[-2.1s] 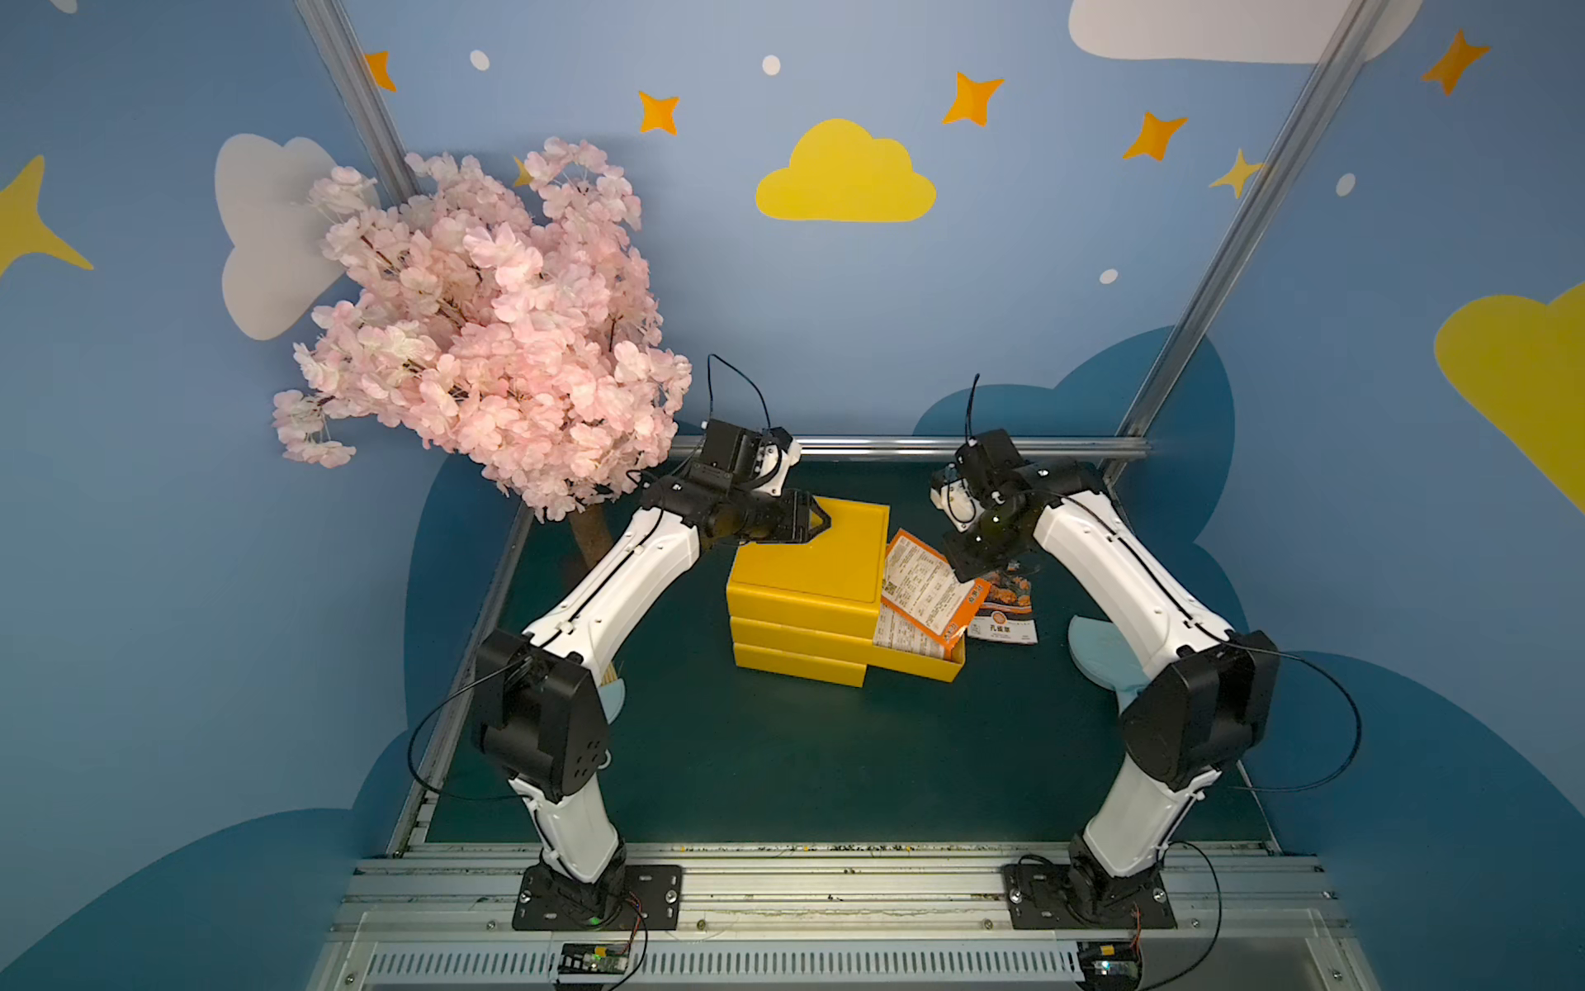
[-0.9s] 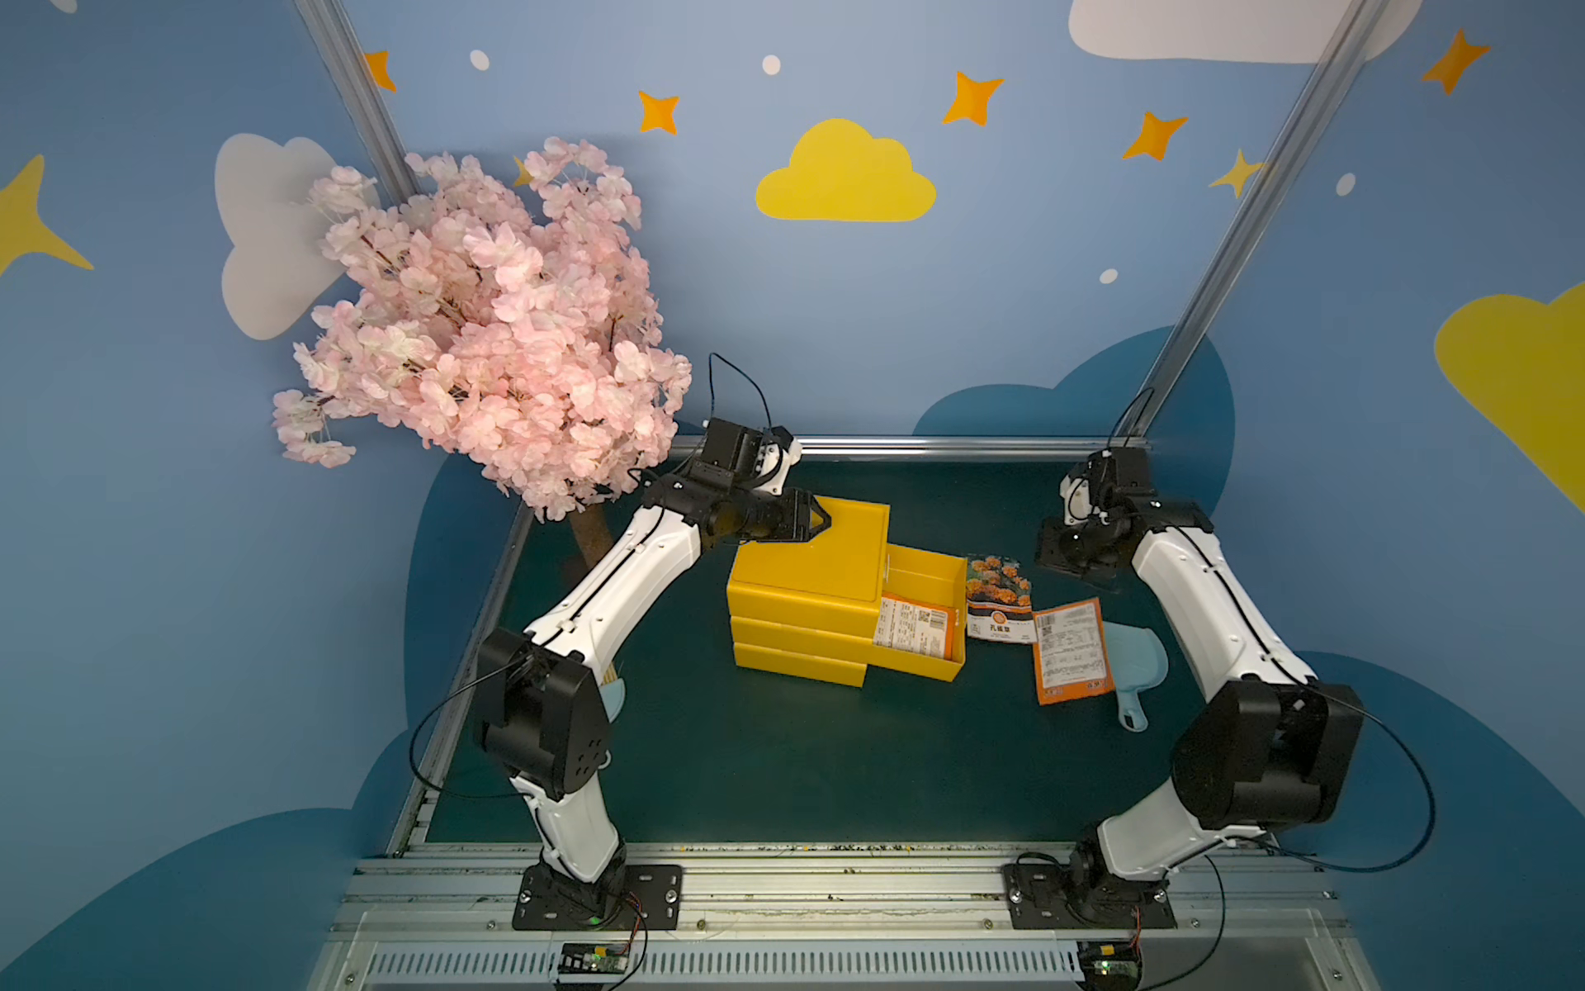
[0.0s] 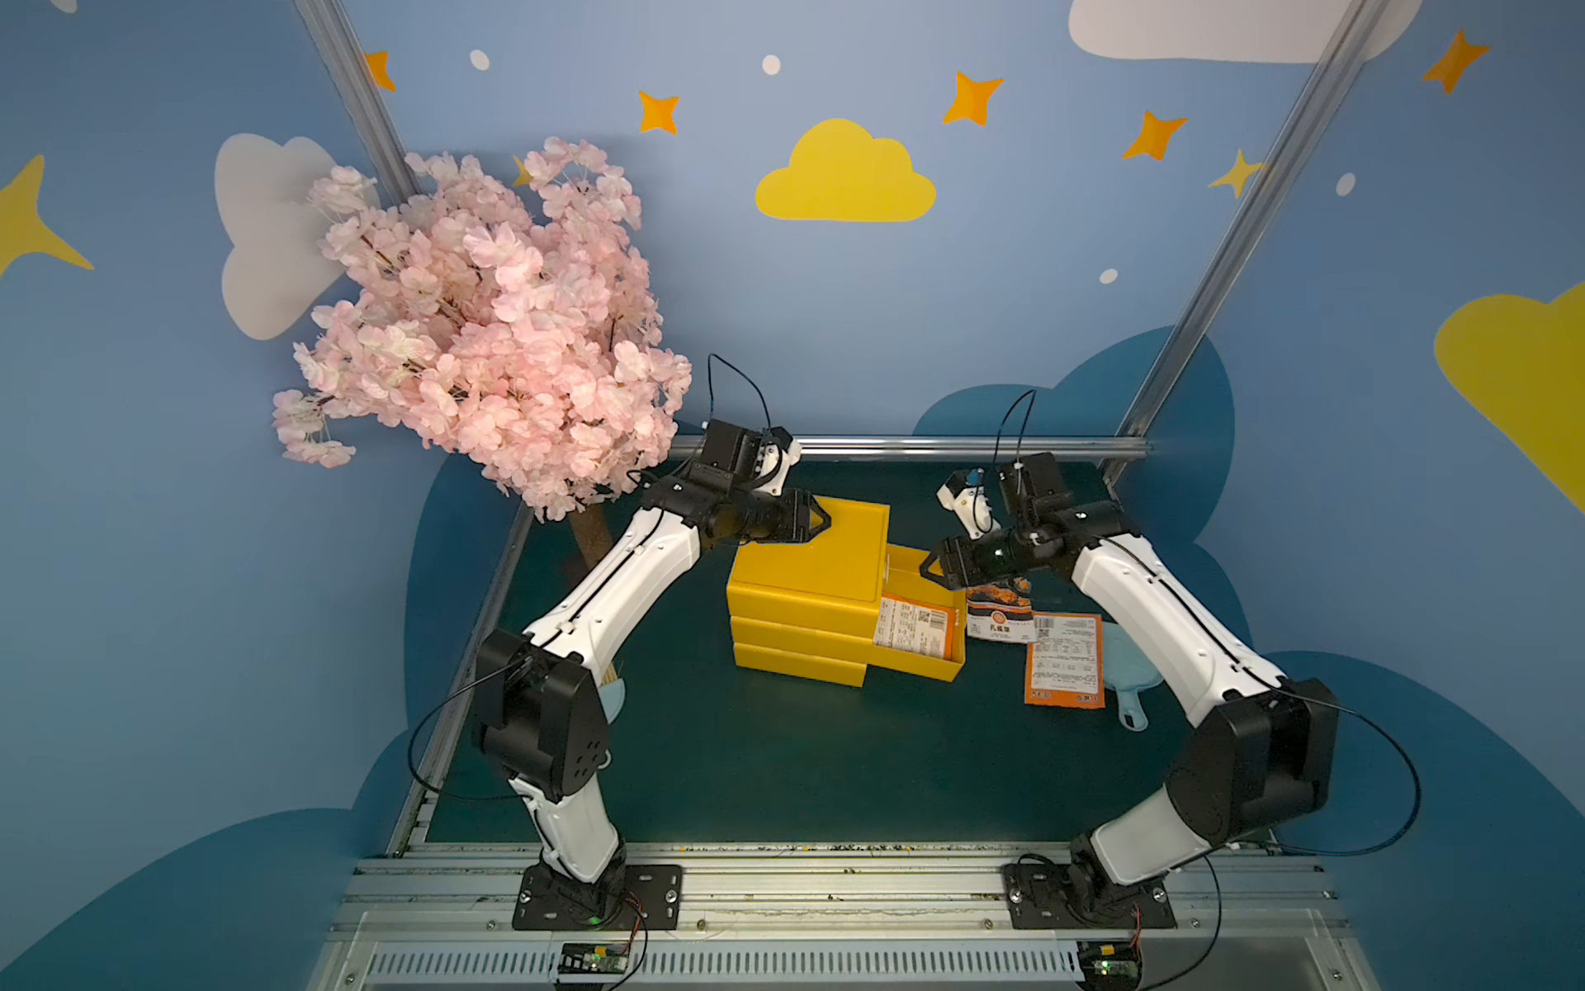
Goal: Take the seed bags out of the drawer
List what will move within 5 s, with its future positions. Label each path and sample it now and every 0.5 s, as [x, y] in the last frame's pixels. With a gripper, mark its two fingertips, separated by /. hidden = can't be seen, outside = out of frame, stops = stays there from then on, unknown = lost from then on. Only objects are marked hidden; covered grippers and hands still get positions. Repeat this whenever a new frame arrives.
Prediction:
orange-bordered white seed bag: [911, 627] [911, 627] [911, 627] [911, 627] [911, 631] [911, 627] [923, 608] [939, 590] [1010, 590] [1045, 596] [1014, 610]
right gripper: [921, 565]/[931, 582] [901, 577]/[913, 594] [884, 588]/[897, 605] [887, 597]/[901, 612] [896, 606]/[906, 614] [899, 598]/[906, 605] [914, 581]/[920, 588] [934, 565]/[940, 573] [1020, 573]/[1025, 580] [1067, 581]/[1073, 590] [1040, 589]/[1049, 605]

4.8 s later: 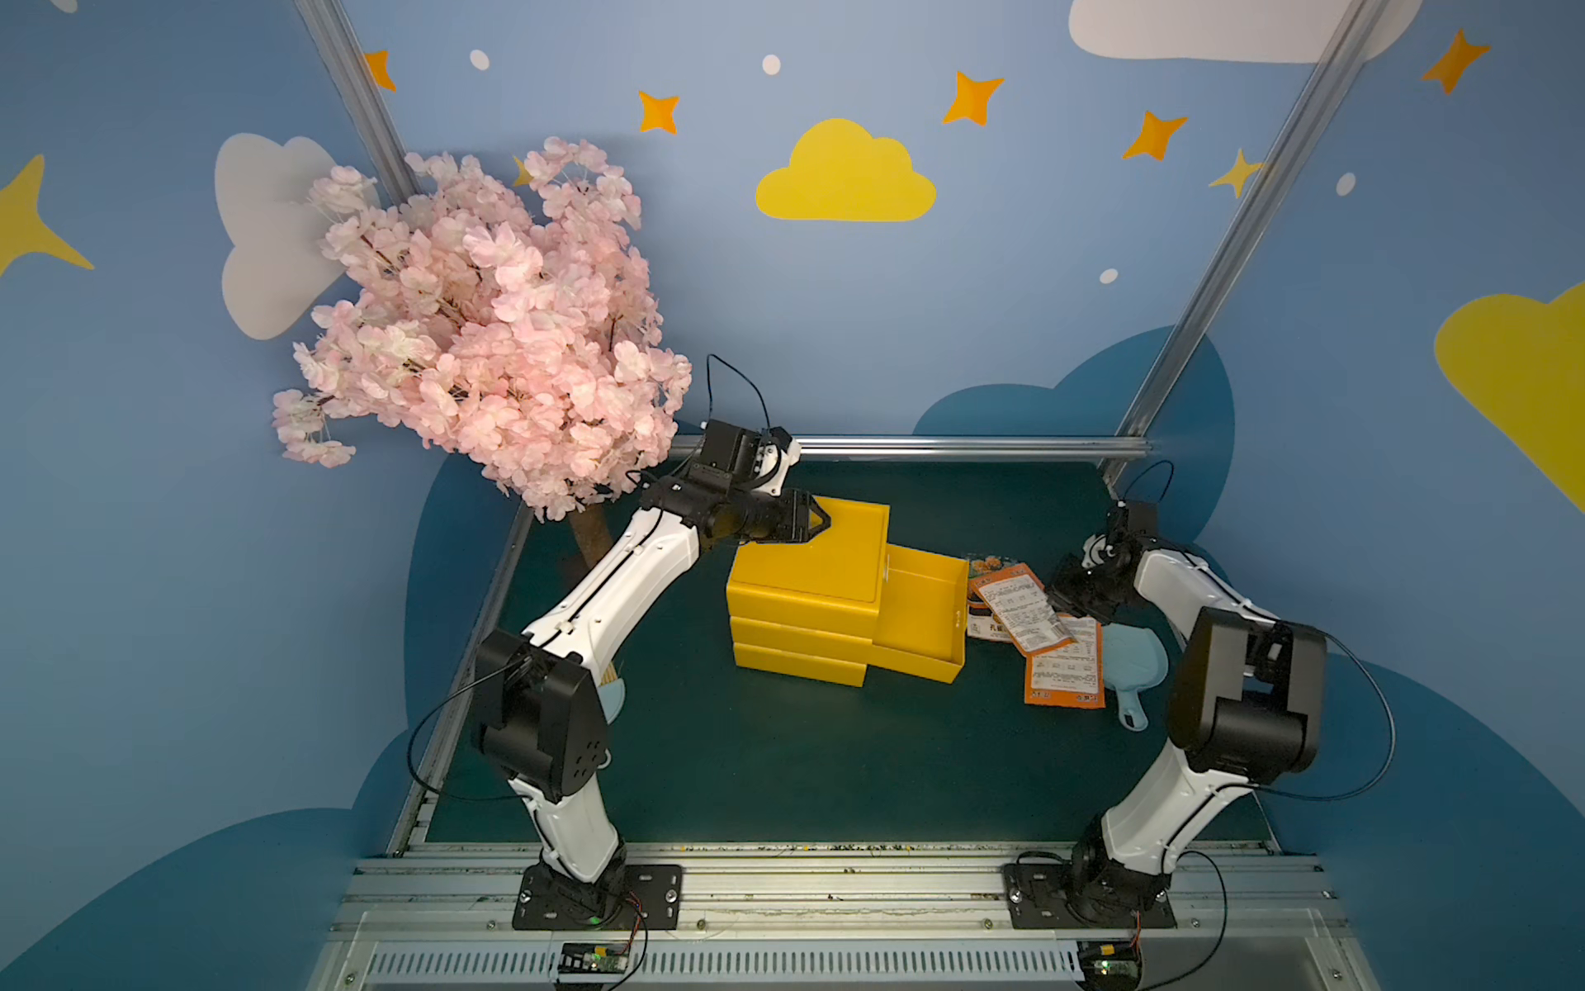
yellow drawer: [914, 612] [914, 612] [893, 609] [871, 605] [831, 599] stops
right gripper: [1048, 587]/[1055, 602] [1025, 592]/[1038, 612] [980, 588]/[990, 605] [935, 583]/[943, 598] [895, 578]/[900, 591] [885, 603]/[892, 617] [884, 617]/[894, 634] stops

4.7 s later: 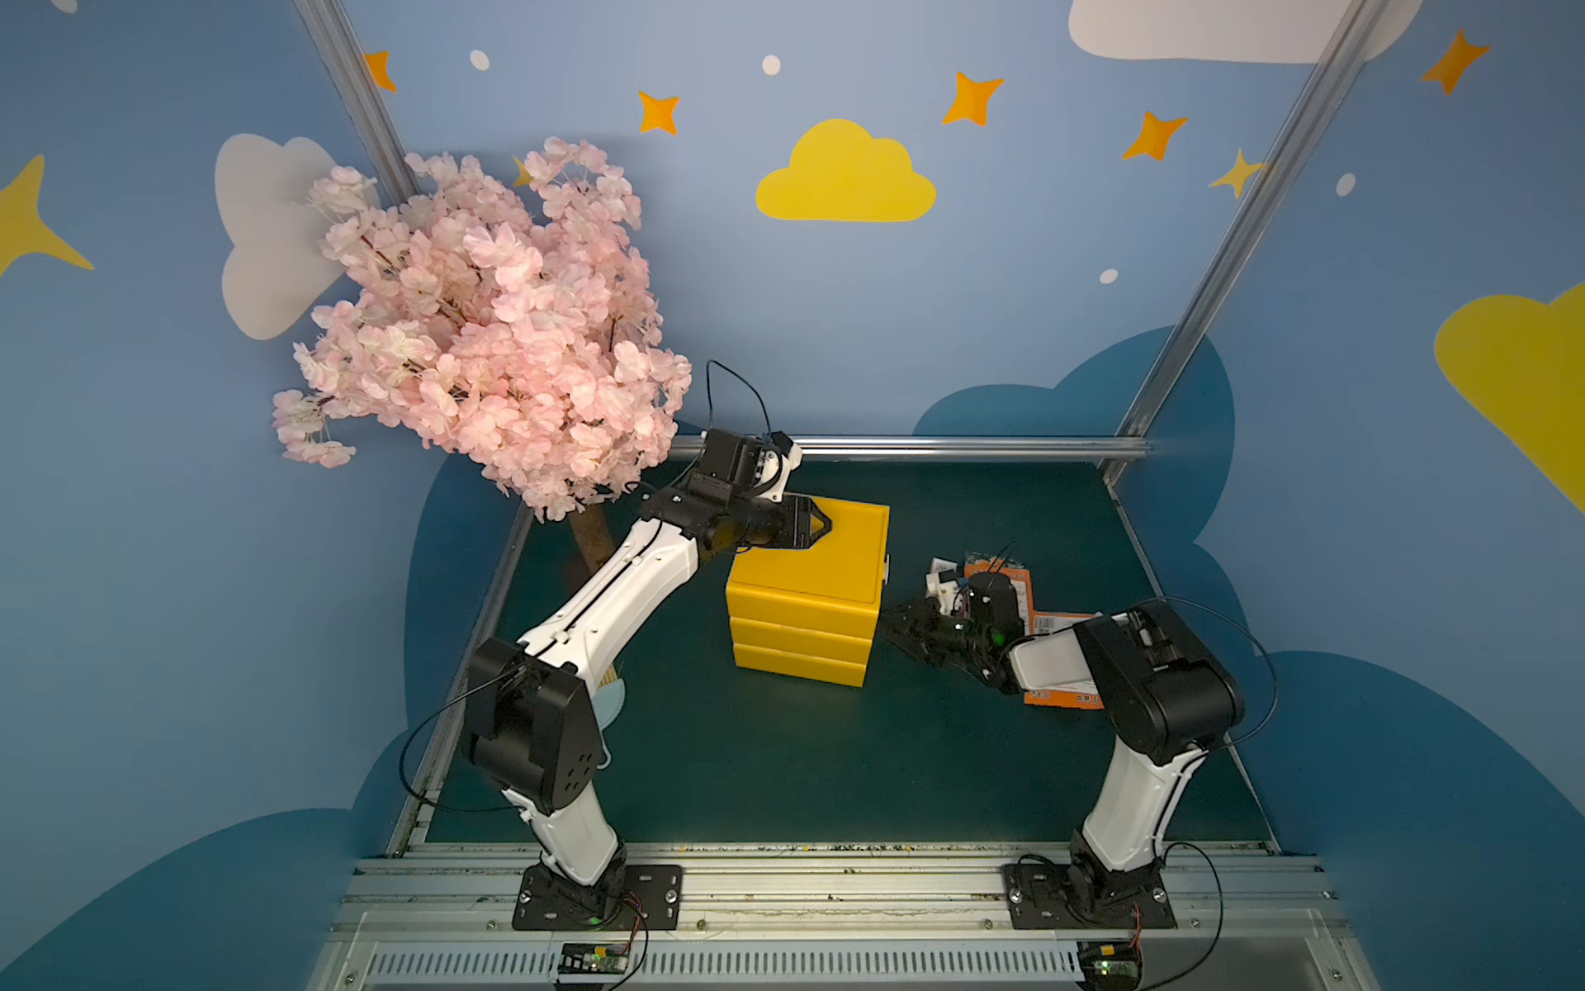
yellow drawer: [820, 622] [823, 622] [826, 622] [843, 624] [869, 628] [888, 633] [903, 636] stops
seed bag with orange flowers: hidden hidden hidden hidden [869, 634] [881, 638] [896, 643] stops
right gripper: [884, 619]/[892, 634] [884, 616]/[890, 629] [884, 613]/[887, 624] [898, 614]/[901, 624] [922, 619]/[924, 626] [940, 623]/[943, 631] [957, 630]/[960, 638] [966, 624]/[972, 634] [937, 600]/[946, 614] [909, 593]/[919, 608] [896, 604]/[908, 619]

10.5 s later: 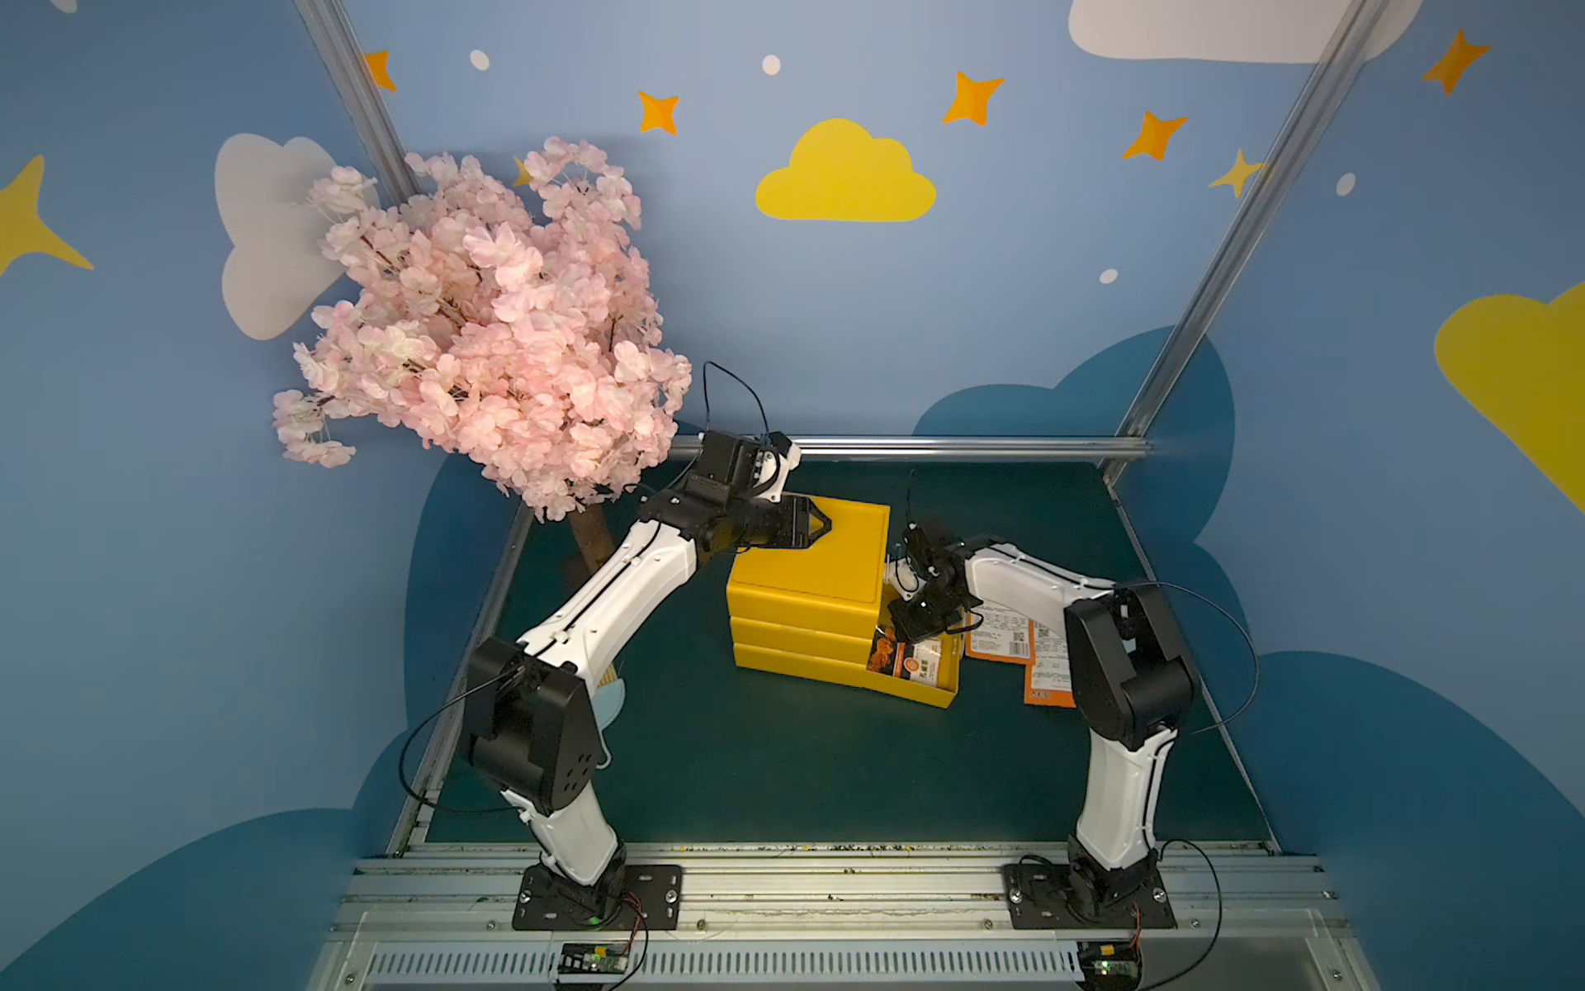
seed bag with orange flowers: [901, 652] [903, 646] [906, 637] [924, 622] [961, 597] [1020, 569] [998, 589] [998, 598] stops
right gripper: [896, 637]/[906, 644] [902, 628]/[909, 635] [909, 605]/[916, 612] [934, 595]/[941, 602] [983, 582]/[988, 590] [1051, 569]/[1056, 578] [1028, 577]/[1036, 590] [1005, 574]/[1014, 590] [955, 578]/[967, 595] [911, 598]/[926, 615] [894, 608]/[909, 625]

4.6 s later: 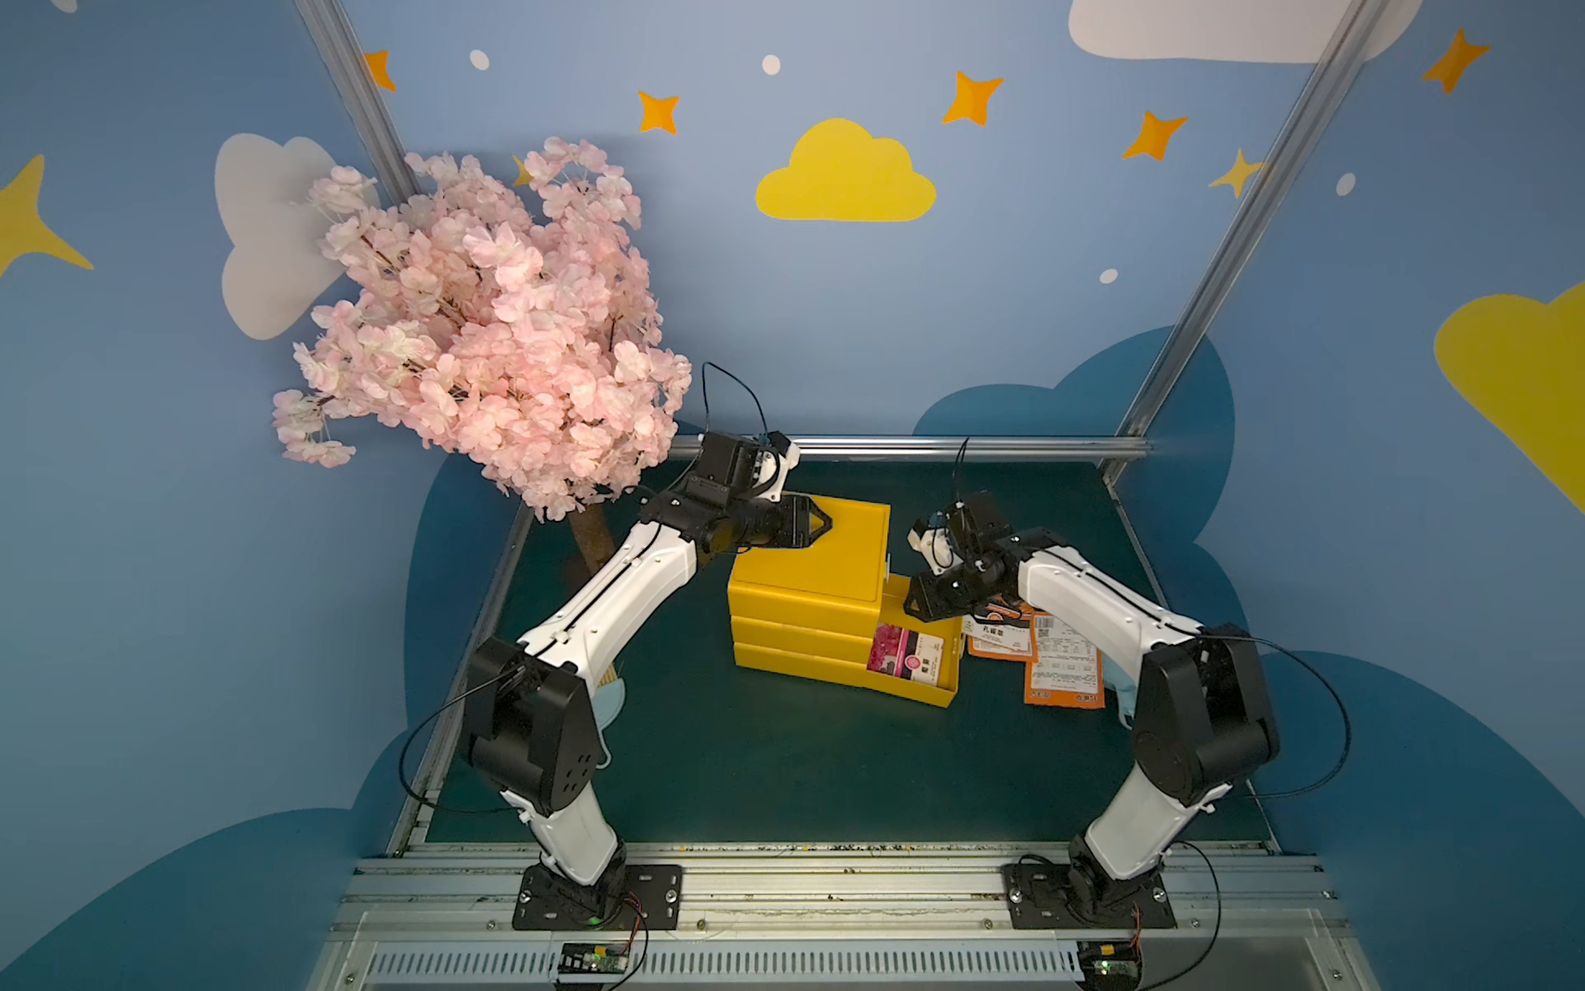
right gripper: [904, 602]/[919, 619] [892, 609]/[906, 627] [889, 617]/[904, 633] [884, 618]/[901, 634] [886, 626]/[902, 638] [889, 630]/[905, 640] [894, 633]/[906, 642] [896, 632]/[905, 640] [892, 626]/[905, 636] [887, 617]/[906, 634] [882, 612]/[904, 627]

